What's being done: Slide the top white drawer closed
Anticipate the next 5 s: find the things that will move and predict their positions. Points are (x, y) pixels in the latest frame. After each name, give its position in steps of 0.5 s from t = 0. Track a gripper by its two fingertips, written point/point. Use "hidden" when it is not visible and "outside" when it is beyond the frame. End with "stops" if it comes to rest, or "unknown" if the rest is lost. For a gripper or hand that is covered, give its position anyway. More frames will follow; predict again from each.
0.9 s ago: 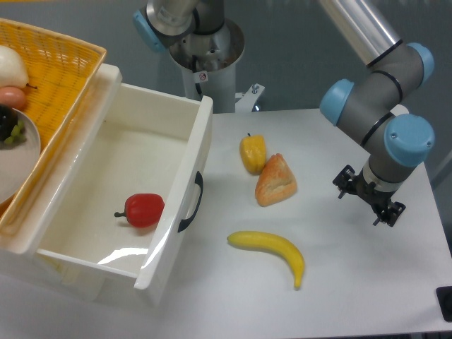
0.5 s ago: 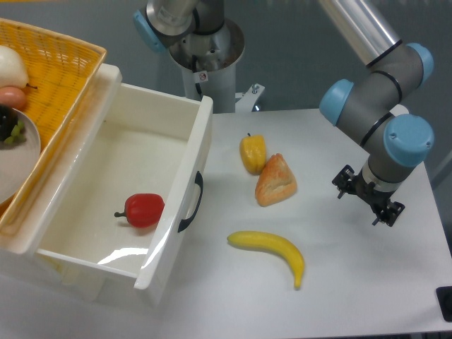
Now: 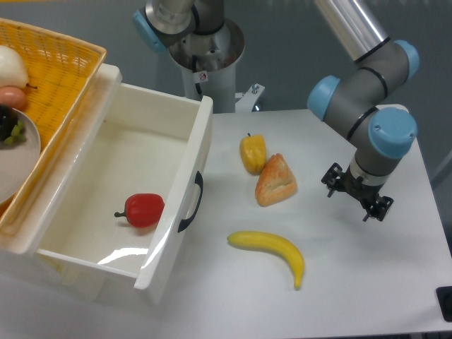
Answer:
white drawer with black handle: (127, 189) (127, 189) (127, 189) (127, 189) (127, 189) (127, 189) (127, 189) (127, 189) (124, 188) (120, 187) (114, 186)
red bell pepper: (143, 210) (143, 210) (143, 210) (143, 210) (143, 210) (143, 210) (143, 210) (143, 210) (138, 210) (132, 208) (120, 205)
gripper: (363, 216)/(330, 195) (361, 215)/(325, 197) (320, 217)/(311, 213) (295, 210)/(295, 210) (244, 221)/(244, 221) (226, 217)/(226, 217) (209, 210)/(209, 210) (203, 208)/(203, 208) (199, 205)/(199, 205) (189, 204)/(189, 204) (178, 202)/(177, 201)

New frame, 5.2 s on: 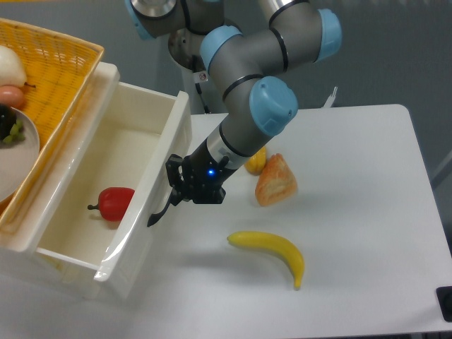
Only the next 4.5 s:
white drawer with black handle: (112, 186) (108, 184) (101, 182) (95, 180) (91, 178) (88, 177) stops
red bell pepper: (116, 204) (107, 201) (94, 197) (80, 194) hidden hidden hidden hidden hidden hidden
gripper: (173, 201)/(172, 201) (166, 199)/(165, 198) (149, 192)/(148, 191) (132, 188)/(131, 187) (122, 186)/(121, 185) (116, 186)/(114, 184) (153, 201)/(149, 199) (276, 221)/(251, 210) (382, 201)/(343, 186) (406, 191)/(368, 176)

